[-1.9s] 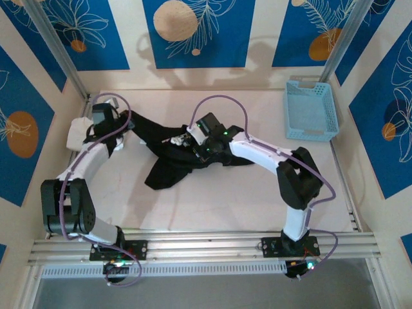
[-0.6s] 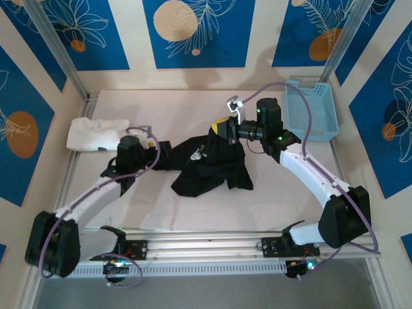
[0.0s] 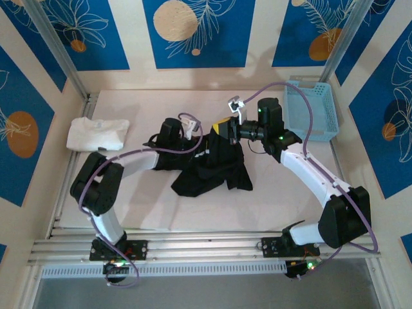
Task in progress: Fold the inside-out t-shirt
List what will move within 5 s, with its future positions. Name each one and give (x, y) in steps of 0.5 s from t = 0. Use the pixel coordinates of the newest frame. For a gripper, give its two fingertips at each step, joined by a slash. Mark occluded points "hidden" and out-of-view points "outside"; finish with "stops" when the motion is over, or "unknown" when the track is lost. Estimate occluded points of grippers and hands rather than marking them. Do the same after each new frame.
black t-shirt with floral print: (207, 161) (202, 142) (203, 150) (203, 156) (203, 153) (194, 144) (202, 147) (201, 147) (200, 147) (201, 155) (198, 155)
robot's left gripper: (204, 142)/(207, 143) (171, 126)/(171, 126) (158, 143)/(167, 141) (189, 142)/(201, 147) (192, 132)/(192, 132) (158, 104)/(158, 104) (151, 119)/(151, 119) (149, 122)/(149, 122) (138, 109)/(138, 109) (166, 117)/(166, 117) (166, 116)/(166, 116)
robot's right gripper: (214, 125)/(214, 125) (236, 105)/(236, 105) (228, 125)/(228, 125) (228, 125)/(228, 125) (236, 120)/(236, 120) (251, 112)/(251, 112) (260, 114)/(260, 114) (260, 127)/(260, 127) (271, 134)/(271, 134) (247, 140)/(252, 140) (205, 155)/(216, 146)

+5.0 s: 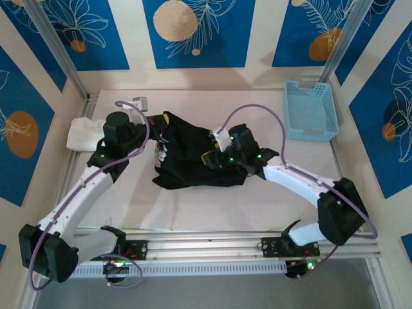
black t-shirt with floral print: (198, 155) (198, 154) (200, 155) (203, 157) (204, 159) (205, 158) (202, 159) (199, 160) (201, 158) (217, 155) (233, 152)
robot's left gripper: (166, 116)/(166, 116) (163, 115)/(163, 115) (161, 118)/(161, 118) (162, 139)/(173, 141) (193, 136)/(200, 145) (201, 141)/(201, 141) (190, 128)/(190, 128) (184, 128)/(184, 128) (183, 127)/(183, 127) (182, 122)/(182, 122) (178, 97)/(178, 97)
robot's right gripper: (206, 155)/(217, 145) (203, 149)/(203, 149) (219, 125)/(219, 125) (214, 126)/(214, 126) (213, 127)/(213, 127) (213, 124)/(213, 124) (214, 122)/(226, 120) (216, 163)/(229, 158) (218, 158)/(232, 154) (235, 134)/(235, 134) (269, 90)/(269, 90)

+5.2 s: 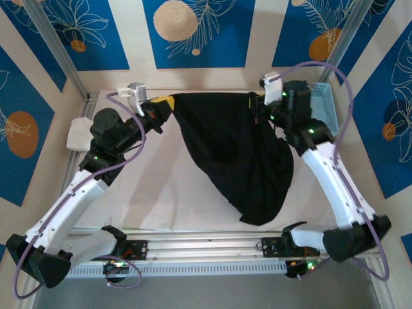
black t-shirt with floral print: (239, 151) (230, 161) (222, 169) (219, 170) (217, 171) (218, 173) stops
robot's left gripper: (171, 97)/(171, 97) (174, 112)/(174, 112) (175, 113)/(175, 113) (166, 113)/(166, 113) (155, 125)/(155, 125) (160, 146)/(171, 149) (192, 153)/(200, 159) (201, 140)/(201, 140) (200, 130)/(200, 130) (197, 129)/(197, 129) (177, 124)/(177, 124)
robot's right gripper: (253, 97)/(253, 97) (234, 147)/(243, 145) (208, 160)/(218, 158) (211, 147)/(211, 147) (220, 136)/(220, 136) (216, 134)/(216, 134) (216, 132)/(216, 132) (224, 123)/(225, 122) (216, 142)/(226, 139) (203, 155)/(205, 154) (207, 145)/(207, 145)

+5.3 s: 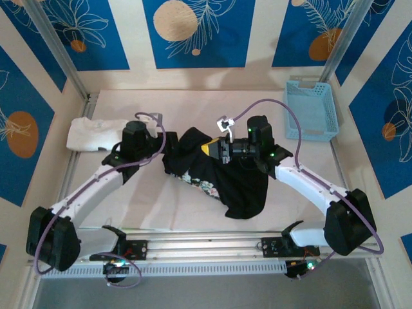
robot's left gripper: (170, 134)/(177, 135) (180, 147)/(189, 150) (198, 140)/(198, 140) (194, 136)/(194, 136) (193, 135)/(193, 135) (193, 135)/(193, 135) (180, 137)/(181, 137) (174, 143)/(184, 146) (187, 149)/(193, 153) (194, 151)/(194, 151) (196, 146)/(196, 146)
robot's right gripper: (203, 147)/(203, 147) (202, 147)/(202, 147) (210, 151)/(210, 151) (217, 142)/(220, 141) (216, 148)/(224, 144) (201, 155)/(204, 153) (202, 152)/(202, 152) (201, 151)/(201, 151) (203, 149)/(203, 149) (204, 147)/(204, 147) (206, 146)/(208, 144)

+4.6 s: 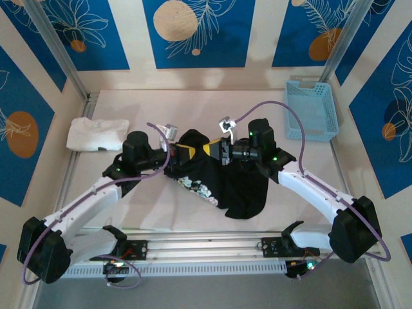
robot's left gripper: (195, 151)/(195, 151) (197, 143)/(197, 143) (203, 135)/(203, 135) (194, 135)/(197, 136) (175, 140)/(188, 143) (199, 150)/(200, 150) (184, 123)/(184, 123) (177, 123)/(177, 123) (175, 125)/(175, 125) (175, 126)/(175, 126) (169, 128)/(173, 129)
robot's right gripper: (205, 146)/(205, 146) (205, 146)/(209, 144) (197, 156)/(205, 149) (204, 149)/(204, 149) (209, 155)/(209, 155) (209, 157)/(209, 157) (211, 155)/(211, 155) (217, 145)/(221, 142) (208, 158)/(217, 147) (187, 150)/(187, 150) (201, 136)/(201, 136)

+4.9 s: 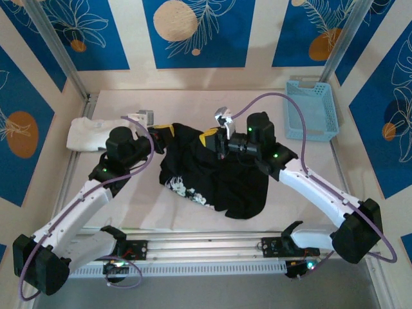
robot's left gripper: (170, 127)/(172, 127) (174, 141)/(181, 144) (194, 148)/(198, 152) (198, 146)/(200, 147) (199, 141)/(199, 141) (186, 133)/(186, 133) (186, 134)/(186, 134) (186, 134)/(186, 134) (183, 135)/(183, 135) (180, 139)/(183, 140) (178, 145)/(183, 148)
robot's right gripper: (200, 137)/(200, 137) (204, 132)/(204, 132) (204, 133)/(204, 133) (206, 133)/(206, 133) (206, 135)/(207, 135) (206, 145)/(212, 138) (194, 161)/(202, 149) (197, 152)/(203, 144) (199, 143)/(199, 143) (204, 136)/(204, 136) (203, 137)/(203, 137)

